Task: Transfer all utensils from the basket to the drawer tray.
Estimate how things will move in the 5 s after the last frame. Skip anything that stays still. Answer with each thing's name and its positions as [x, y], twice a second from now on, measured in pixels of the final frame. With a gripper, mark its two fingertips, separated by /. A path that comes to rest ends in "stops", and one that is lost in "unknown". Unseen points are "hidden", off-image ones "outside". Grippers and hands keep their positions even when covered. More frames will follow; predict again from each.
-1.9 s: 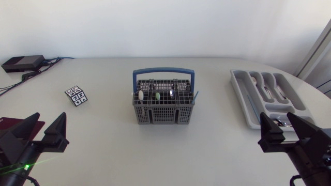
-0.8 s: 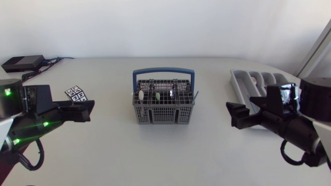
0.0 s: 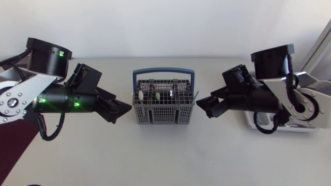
blue straw: [191, 105] [191, 105] [193, 101] [208, 79] [246, 82] [254, 90] [253, 99] [252, 108] stops
robot's left gripper: [116, 96]/[133, 108] [127, 91]/[142, 106] [130, 92]/[145, 108] [131, 92]/[146, 109] [131, 96]/[146, 112] [135, 95]/[150, 111] [142, 91]/[157, 105] [157, 84]/[170, 92] [168, 88]/[177, 92] [174, 90]/[178, 92] [175, 96]/[176, 96]
robot's right gripper: [195, 104]/[211, 95] [191, 100]/[198, 95] [193, 96]/[194, 95] [205, 67]/[205, 66] [248, 66]/[249, 66] [268, 82]/[268, 82] [259, 90]/[260, 90] [249, 92]/[262, 93] [235, 92]/[250, 90] [231, 96]/[248, 93] [228, 101]/[244, 98]

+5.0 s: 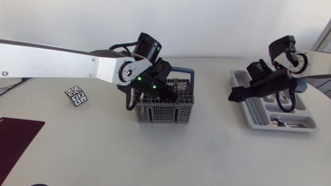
small metal spoon: [173, 101] [173, 100] [173, 95] [173, 92] [172, 90] [171, 88] [176, 102] [178, 106] [180, 107] [225, 105] [270, 102]
robot's left gripper: [175, 96]/[176, 96] [173, 94]/[173, 94] [174, 85]/[174, 85] [174, 82]/[174, 82] [173, 79]/[173, 79] [170, 83]/[170, 83] [175, 98]/[175, 98] [176, 100]/[176, 100] [174, 98]/[179, 102] [155, 72]/[167, 80] [142, 70]/[158, 81]
robot's right gripper: [228, 101]/[244, 97] [223, 103]/[240, 98] [219, 104]/[236, 98] [216, 101]/[234, 95] [202, 102]/[218, 92] [182, 104]/[196, 89] [174, 115]/[183, 100] [175, 115]/[177, 113] [176, 117]/[176, 116] [213, 106]/[213, 106] [275, 103]/[275, 103]

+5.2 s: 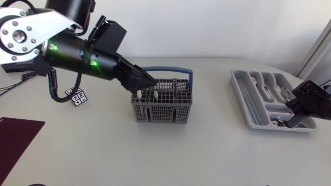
small metal spoon: [289, 101] [295, 112] [287, 122] [289, 123] stops
green plastic spoon: [156, 102] [156, 102] [156, 102] [156, 102] [156, 102] [156, 102] hidden hidden hidden [156, 100] [162, 92]
robot's left gripper: [142, 73]/[158, 84] [139, 80]/[155, 92] [138, 86]/[154, 98] [135, 91]/[150, 104] [127, 95]/[141, 108] [122, 93]/[136, 105] [128, 96]/[139, 113] [130, 93]/[140, 112] [130, 96]/[140, 114] [130, 98]/[140, 116] [131, 100]/[141, 118]
robot's right gripper: [285, 106]/[285, 106] [295, 119]/[295, 119] [292, 125]/[301, 118] [276, 116]/[290, 102] [214, 109]/[228, 93] [173, 97]/[188, 88] [157, 98]/[168, 93] [152, 98]/[159, 95] [153, 95]/[155, 94] [153, 91]/[154, 90] [154, 86]/[154, 86]

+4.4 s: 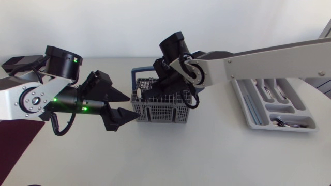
green plastic spoon: [156, 102] [156, 92] [186, 91] [217, 90] [269, 98] [297, 111] [293, 121] stops
robot's left gripper: [130, 98]/[140, 116] [131, 99]/[140, 117] [131, 100]/[141, 118] [131, 101]/[141, 120] [131, 103]/[141, 122] [131, 103]/[140, 123] [130, 102]/[140, 122] [127, 101]/[137, 120] [124, 101]/[135, 119] [123, 95]/[134, 112] [122, 99]/[132, 114]
robot's right gripper: [154, 92]/[154, 92] [153, 87]/[153, 86] [160, 76]/[160, 76] [204, 68]/[204, 68] [274, 92]/[275, 92] [299, 105]/[300, 105] [283, 114]/[292, 112] [262, 110]/[282, 105] [199, 97]/[217, 87] [159, 95]/[175, 87] [143, 99]/[155, 94]

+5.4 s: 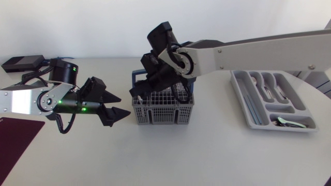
white plastic spoon: [141, 103] [140, 99] [139, 94] [139, 90] [185, 91] [232, 91] [265, 97] [278, 109] [291, 122] stops
robot's left gripper: [121, 99]/[131, 113] [121, 99]/[131, 114] [122, 99]/[131, 114] [121, 99]/[131, 114] [120, 97]/[130, 112] [120, 96]/[130, 112] [119, 96]/[129, 112] [118, 95]/[128, 111] [118, 95]/[128, 111] [125, 93]/[134, 102] [138, 93]/[149, 102]
robot's right gripper: [137, 94]/[147, 90] [138, 96]/[141, 94] [137, 92]/[137, 92] [134, 82]/[134, 82] [136, 70]/[136, 70] [215, 60]/[216, 60] [281, 94]/[282, 94] [290, 109]/[291, 109] [280, 116]/[294, 114] [228, 101]/[234, 99] [196, 88]/[196, 88]

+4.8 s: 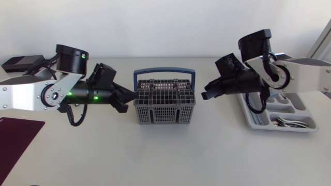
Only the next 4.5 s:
robot's left gripper: [133, 90]/[143, 99] [139, 94]/[149, 102] [137, 93]/[147, 101] [132, 87]/[143, 95] [116, 77]/[128, 86] [83, 72]/[104, 83] [59, 78]/[86, 88] [49, 92]/[77, 99] [44, 107]/[73, 111] [41, 113]/[69, 114]
robot's right gripper: [205, 90]/[206, 89] [188, 95]/[188, 95] [185, 99]/[185, 99] [188, 90]/[189, 89] [206, 82]/[220, 75] [234, 88]/[259, 78] [251, 96]/[281, 87] [258, 106]/[289, 99] [261, 111]/[292, 109] [261, 114]/[290, 114]

